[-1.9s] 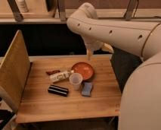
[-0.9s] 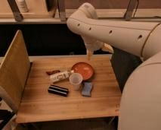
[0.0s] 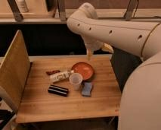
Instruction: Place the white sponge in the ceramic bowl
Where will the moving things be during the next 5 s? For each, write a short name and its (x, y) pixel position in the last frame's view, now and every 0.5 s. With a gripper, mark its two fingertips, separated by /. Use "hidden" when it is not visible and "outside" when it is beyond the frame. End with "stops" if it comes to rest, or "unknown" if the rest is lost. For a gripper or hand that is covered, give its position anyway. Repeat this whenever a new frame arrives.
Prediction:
robot's right gripper: (91, 60)/(110, 53) (90, 60)/(110, 53) (92, 61)/(111, 59) (93, 65)/(112, 64) (92, 65)/(112, 63) (99, 69)/(120, 71) (100, 83)/(121, 84) (94, 90)/(112, 85) (91, 90)/(108, 83) (80, 98)/(94, 86) (78, 97)/(94, 87)

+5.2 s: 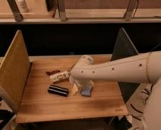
blue-gray sponge: (87, 89) (87, 89) (87, 90) (87, 90) (87, 90) (87, 90) (87, 90) (86, 88) (85, 77) (79, 71) (75, 65)
clear plastic cup: (76, 81) (76, 80) (75, 80) (73, 78) (72, 76) stops
robot's right gripper: (74, 94)/(91, 85) (70, 93)/(86, 85) (71, 94)/(87, 88) (74, 91)/(89, 86) (81, 88)/(96, 84) (80, 92)/(95, 89) (81, 93)/(90, 91) (83, 92)/(84, 91) (83, 78)/(84, 77) (75, 72)/(76, 72) (72, 68)/(73, 67)

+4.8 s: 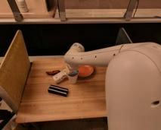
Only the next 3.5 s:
blue-gray sponge: (74, 70) (77, 56) (81, 59) (86, 60) (89, 61) (89, 61) (88, 62) (87, 67)
robot's right gripper: (72, 71)/(73, 71) (75, 58)/(76, 58) (80, 60)/(81, 60) (87, 62)/(88, 62) (87, 62)/(88, 62) (84, 64)/(91, 60) (81, 65)/(94, 59) (81, 65)/(94, 59)

